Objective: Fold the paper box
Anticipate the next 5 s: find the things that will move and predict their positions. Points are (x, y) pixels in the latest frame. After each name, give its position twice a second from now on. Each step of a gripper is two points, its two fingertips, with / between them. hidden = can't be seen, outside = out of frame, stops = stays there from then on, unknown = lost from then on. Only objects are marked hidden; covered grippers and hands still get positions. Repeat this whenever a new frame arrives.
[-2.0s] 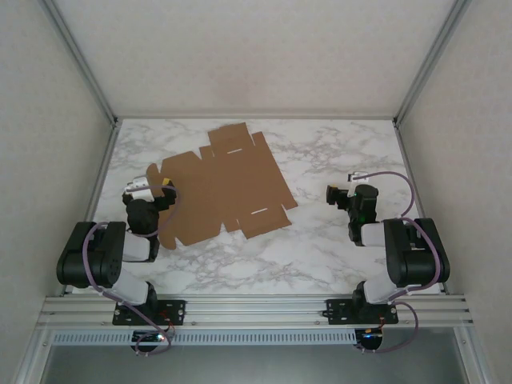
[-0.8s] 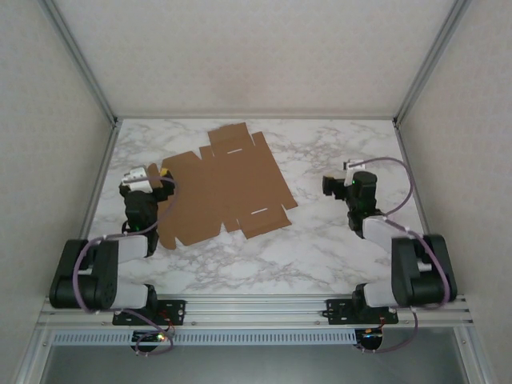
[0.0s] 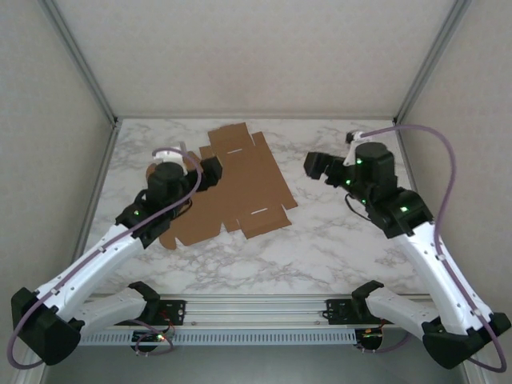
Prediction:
brown cardboard box: (222, 187) (222, 187) (222, 187) (223, 189) (225, 192) (223, 200) (226, 202) (226, 205) (222, 200) (220, 196) (225, 187)
robot's left gripper: (185, 165)/(213, 157) (180, 189)/(205, 179) (183, 189)/(209, 182) (177, 181)/(205, 172) (189, 165)/(215, 155) (226, 138)/(247, 123) (228, 151)/(245, 129) (232, 151)/(240, 140) (235, 142)/(235, 142) (233, 140)/(233, 139) (232, 130)/(232, 130)
robot's right gripper: (310, 157)/(339, 162) (285, 193)/(305, 206) (283, 195)/(292, 208) (287, 197)/(287, 198) (296, 174)/(296, 174) (289, 170)/(289, 170) (284, 162)/(284, 162) (281, 166)/(282, 166) (279, 169)/(290, 158) (288, 147)/(302, 141) (227, 218)/(227, 218)

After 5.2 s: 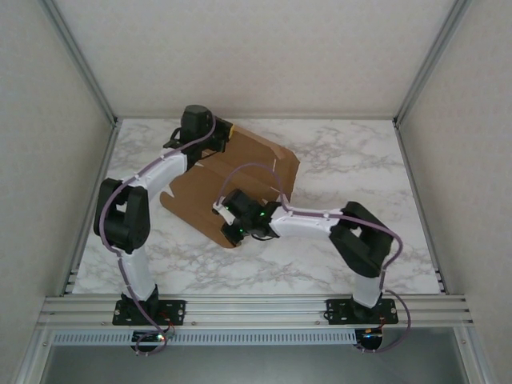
brown cardboard box: (228, 182) (229, 181) (233, 178) (240, 174) (231, 170) (234, 168) (231, 174) (231, 180) (231, 190) (226, 193) (224, 194)
robot's left gripper: (232, 127)/(232, 127) (224, 135)/(224, 135) (221, 142)/(221, 142) (223, 154)/(223, 154) (218, 145)/(218, 145) (218, 130)/(218, 129) (221, 139)/(221, 139) (219, 138)/(219, 137) (219, 144)/(219, 144) (214, 155)/(214, 155) (213, 154)/(213, 154)
robot's right gripper: (226, 231)/(226, 231) (237, 225)/(237, 225) (260, 217)/(260, 217) (273, 214)/(273, 214) (267, 196)/(271, 194) (272, 182)/(272, 182) (263, 194)/(263, 194) (265, 205)/(265, 205) (274, 219)/(274, 219) (275, 219)/(275, 219) (270, 168)/(281, 171)

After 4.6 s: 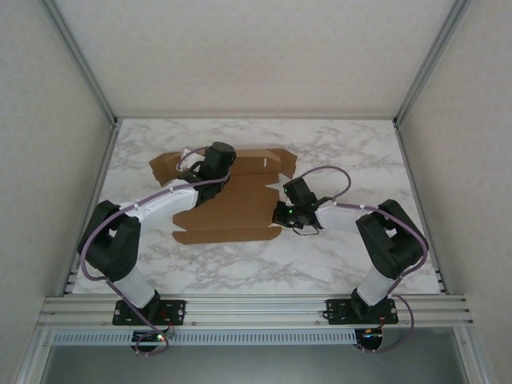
robot's right gripper: (275, 218)/(275, 218) (269, 152)/(281, 156) (268, 155)/(280, 161) (263, 153)/(275, 160) (267, 144)/(282, 149) (257, 147)/(270, 155) (247, 144)/(255, 154) (248, 146)/(249, 147) (261, 148)/(271, 157) (279, 181)/(279, 181) (277, 173)/(277, 173)

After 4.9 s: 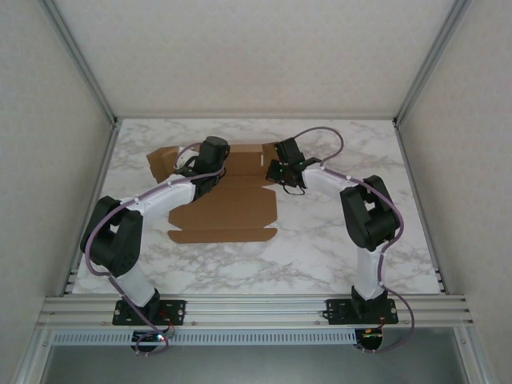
robot's right gripper: (274, 175)/(274, 175) (282, 179)/(282, 179) (276, 181)/(276, 181) (268, 176)/(268, 176) (256, 179)/(256, 179) (255, 180)/(256, 180) (272, 175)/(274, 176) (290, 147)/(305, 146) (275, 147)/(288, 140) (273, 158)/(278, 155) (272, 156)/(276, 155)

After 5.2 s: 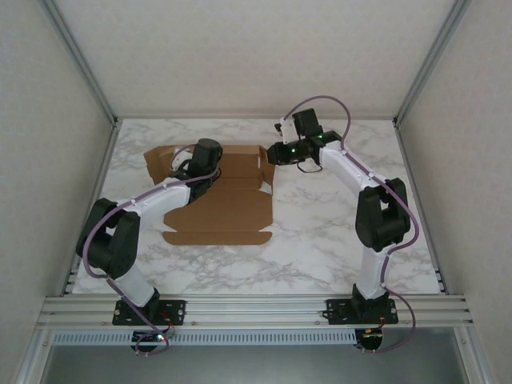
robot's left gripper: (209, 152)/(209, 152) (209, 152)/(209, 152) (207, 158)/(207, 157) (206, 159)/(206, 159) stops
robot's right gripper: (268, 158)/(272, 158) (253, 164)/(261, 163) (253, 173)/(260, 169) (255, 166)/(263, 161) (268, 188)/(277, 179) (250, 180)/(260, 168) (252, 172)/(259, 165) (253, 168)/(261, 163) (257, 161)/(258, 160) (257, 156)/(258, 156) (254, 173)/(275, 166)

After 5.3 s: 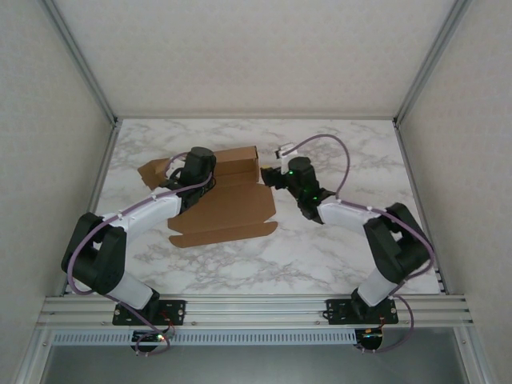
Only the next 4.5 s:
brown cardboard box: (214, 196) (215, 196) (216, 197) (216, 197) (216, 197) (216, 197) (219, 196) (219, 196) (223, 196) (228, 197)
robot's left gripper: (206, 162)/(206, 161) (207, 161)/(208, 161) (209, 160)/(209, 160) (209, 160)/(209, 160) (210, 160)/(210, 160) (210, 160)/(210, 160) (210, 172)/(214, 157) (194, 175)/(207, 160) (158, 164)/(176, 151) (179, 156)/(191, 148)
robot's right gripper: (266, 166)/(286, 160) (266, 144)/(281, 140) (251, 182)/(269, 173) (257, 168)/(268, 164) (260, 163)/(262, 162) (255, 175)/(273, 168) (264, 160)/(281, 152) (270, 149)/(287, 145) (268, 149)/(287, 149) (271, 150)/(289, 151)

